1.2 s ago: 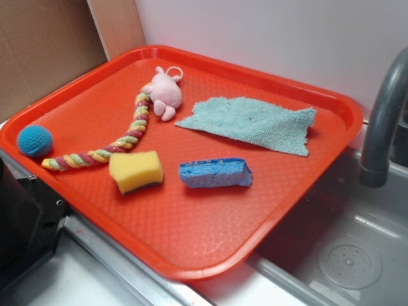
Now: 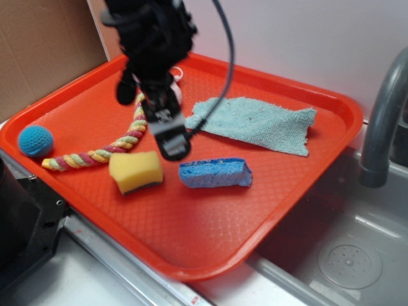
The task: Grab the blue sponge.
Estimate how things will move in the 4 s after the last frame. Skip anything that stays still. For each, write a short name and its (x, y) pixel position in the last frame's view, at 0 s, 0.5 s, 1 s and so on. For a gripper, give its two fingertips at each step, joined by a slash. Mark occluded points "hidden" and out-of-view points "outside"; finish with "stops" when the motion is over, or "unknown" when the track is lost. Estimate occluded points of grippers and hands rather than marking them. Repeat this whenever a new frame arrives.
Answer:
blue sponge: (215, 173) (218, 180) (222, 180) (227, 174) (228, 173) (228, 173) (229, 173) (207, 160) (135, 124)
yellow sponge: (136, 172) (136, 172) (136, 172) (136, 172) (136, 172) (136, 172) (136, 172) (127, 172) (97, 173)
robot's right gripper: (170, 113)/(183, 148) (190, 154)/(201, 190) (194, 171)/(200, 203) (184, 161)/(186, 183) (183, 152)/(185, 190) (213, 139)/(201, 181) (257, 160)/(238, 201) (245, 172)/(233, 201) (116, 93)/(120, 112)

